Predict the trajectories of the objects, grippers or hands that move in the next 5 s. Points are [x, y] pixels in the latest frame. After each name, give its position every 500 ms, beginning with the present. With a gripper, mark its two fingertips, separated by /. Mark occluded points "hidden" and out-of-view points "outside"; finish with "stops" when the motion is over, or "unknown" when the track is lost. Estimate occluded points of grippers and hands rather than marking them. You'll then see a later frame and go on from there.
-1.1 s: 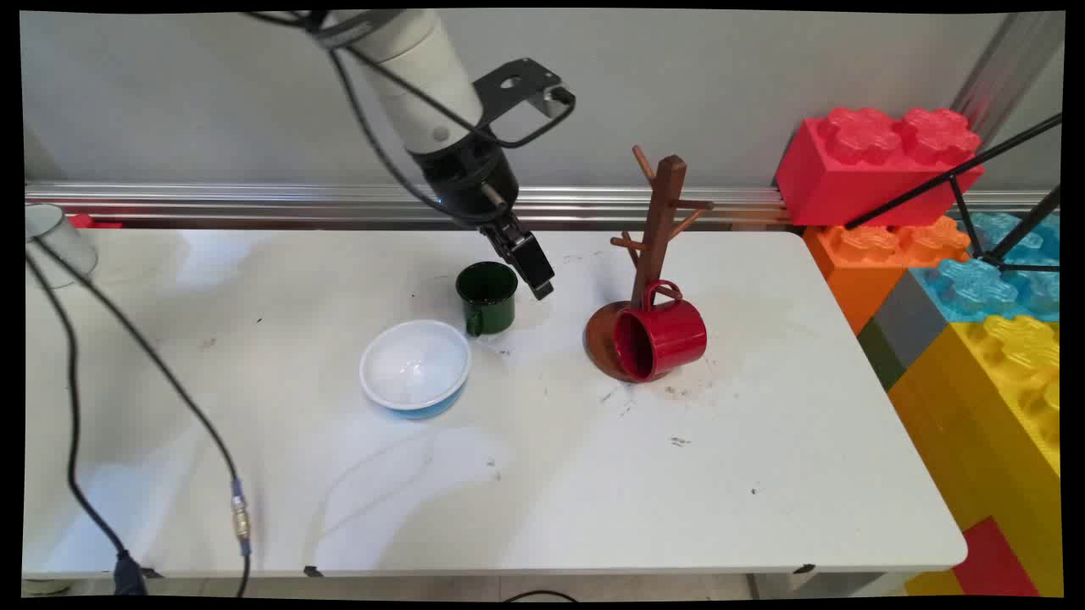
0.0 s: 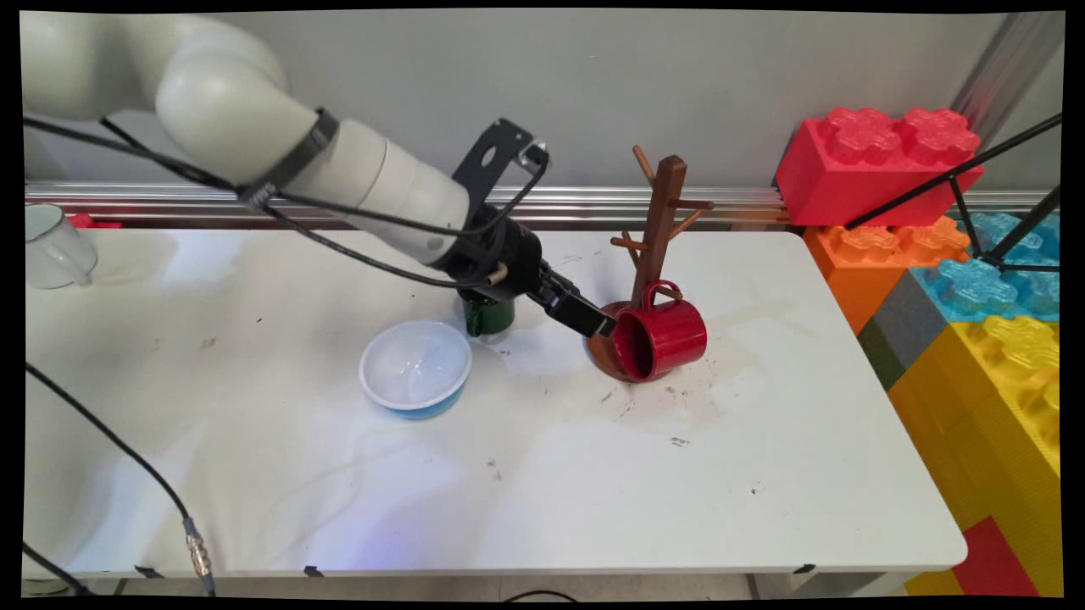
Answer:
red mug: [661, 336] [661, 336] [661, 336] [661, 336] [661, 336] [661, 336] [662, 335] [665, 333] [672, 332] [697, 329] [713, 333]
black robot gripper: [610, 330]/[595, 310] [620, 346]/[605, 326] [644, 358]/[626, 334] [662, 357]/[640, 334] [680, 356]/[655, 334] [694, 356]/[667, 335] [691, 356]/[669, 338] [680, 350]/[674, 342] [687, 349]/[680, 340] [711, 347]/[704, 338] [728, 352]/[720, 343]

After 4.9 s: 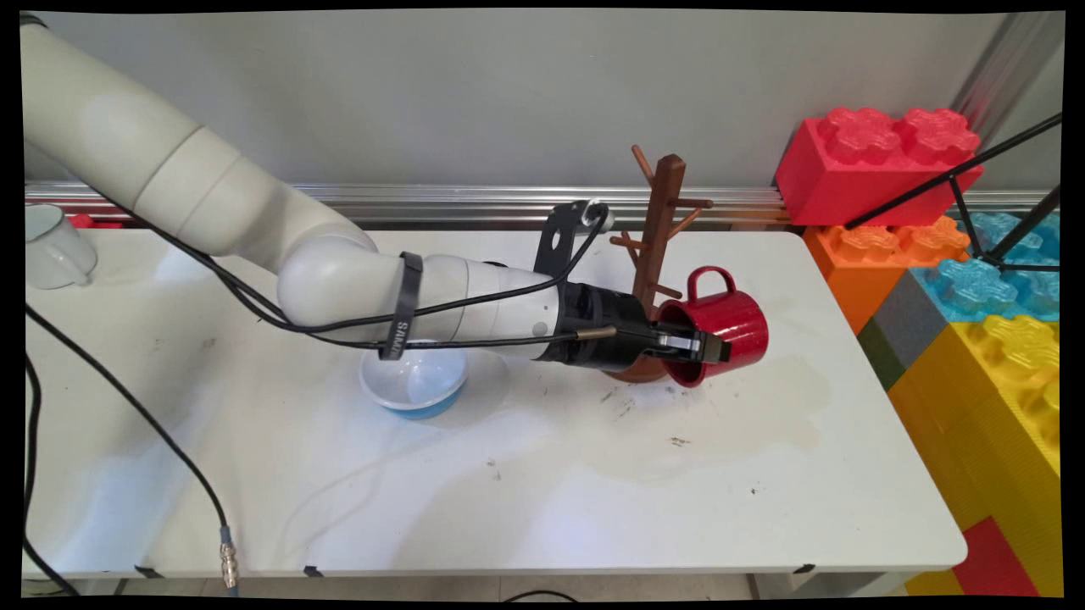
red mug: [714, 332] [711, 338] [704, 342] [671, 336] [637, 333] [598, 337] [568, 336] [540, 351] [521, 375] [510, 399] [503, 416]
black robot gripper: [729, 351]/[721, 342] [724, 359]/[716, 350] [716, 366]/[708, 355] [681, 363]/[675, 352] [644, 360]/[639, 350] [605, 366]/[601, 356] [573, 362]/[570, 352] [550, 378]/[544, 369] [537, 402]/[530, 392] [530, 424]/[522, 414] [525, 441]/[515, 431]

